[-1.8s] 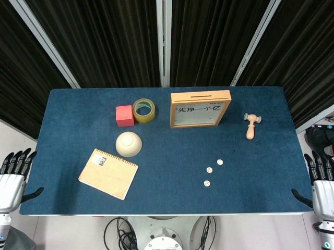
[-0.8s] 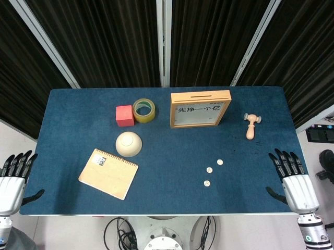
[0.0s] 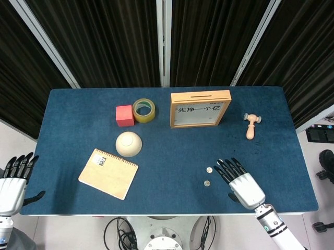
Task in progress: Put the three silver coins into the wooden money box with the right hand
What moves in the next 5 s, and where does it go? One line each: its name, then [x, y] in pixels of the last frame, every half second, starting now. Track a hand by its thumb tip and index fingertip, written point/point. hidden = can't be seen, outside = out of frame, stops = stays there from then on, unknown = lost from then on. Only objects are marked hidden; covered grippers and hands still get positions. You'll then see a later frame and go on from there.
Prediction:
left robot hand: [45, 192]/[39, 156] [45, 191]/[39, 155] [45, 191]/[39, 155] [45, 191]/[39, 155] [44, 191]/[38, 155] [43, 191]/[37, 155] [43, 191]/[37, 155] [43, 190]/[36, 155] [42, 190]/[35, 155] [40, 191]/[31, 155] [39, 191]/[30, 155]
right robot hand: [229, 194]/[214, 167] [220, 192]/[207, 171] [217, 191]/[206, 176] [216, 190]/[207, 178] [215, 191]/[206, 179] [214, 190]/[205, 180] [213, 189]/[205, 180] [212, 188]/[204, 180] [210, 186]/[204, 180] [208, 185]/[205, 180] [207, 184]/[204, 180]

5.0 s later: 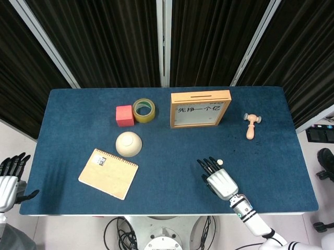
silver coin: hidden hidden [207, 182] [208, 181] [213, 159] [218, 119] hidden hidden hidden hidden hidden
left robot hand: [39, 191]/[30, 155] [39, 191]/[31, 155] [40, 191]/[32, 155] [40, 191]/[32, 155] [40, 191]/[33, 155] [43, 189]/[37, 154] [45, 189]/[39, 153] [45, 188]/[38, 152] [45, 187]/[38, 151] stops
right robot hand: [207, 184]/[204, 180] [207, 184]/[205, 180] [208, 183]/[205, 180] [209, 182]/[206, 179] [214, 160]/[213, 156] [218, 122]/[217, 118] [216, 101]/[214, 97] [213, 97]/[211, 92] [209, 95]/[207, 91] [206, 96]/[204, 92] [204, 97]/[202, 87]

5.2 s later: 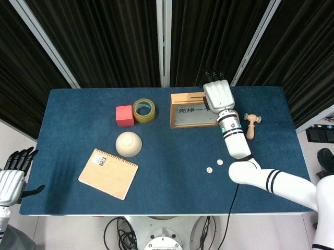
right robot hand: [204, 97]/[200, 83] [211, 108]/[204, 83] [232, 156]/[223, 133] [226, 175]/[217, 155] [216, 174]/[209, 164] [215, 175]/[209, 165] [214, 175]/[208, 166] [213, 174]/[208, 166] [212, 172]/[207, 166] [210, 171]/[206, 165] [209, 172]/[204, 164]

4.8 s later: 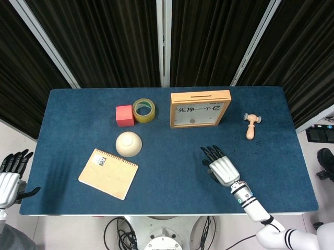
silver coin: [209, 170] hidden hidden hidden [226, 111] hidden hidden hidden hidden hidden hidden
right robot hand: [209, 172]/[204, 164] [209, 172]/[206, 166] [210, 170]/[208, 166] [216, 153]/[214, 149] [229, 114]/[227, 109] [219, 99]/[218, 94] [212, 94]/[211, 89] [207, 96]/[206, 91] [202, 96]/[202, 92] stops

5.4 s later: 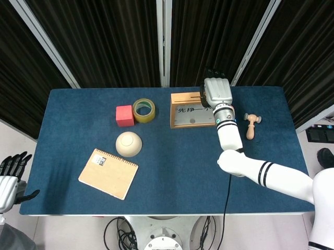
right robot hand: [201, 96]/[201, 92] [202, 96]/[201, 92] [203, 97]/[202, 93] [205, 98]/[203, 84] [207, 99]/[204, 73] [229, 134]/[221, 107] [239, 165]/[230, 141] [229, 170]/[220, 150] [225, 170]/[219, 157] stops

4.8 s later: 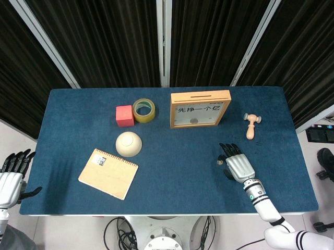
silver coin: [220, 162] [220, 162] [220, 162] hidden hidden hidden hidden [223, 127] hidden hidden hidden
right robot hand: [224, 170]/[219, 158] [224, 169]/[219, 158] [224, 168]/[219, 158] [223, 166]/[221, 162] [222, 166]/[221, 162] [223, 166]/[221, 162] [223, 157]/[222, 154] [221, 121]/[220, 116] [208, 91]/[207, 85] [199, 94]/[198, 90] [201, 95]/[200, 91]

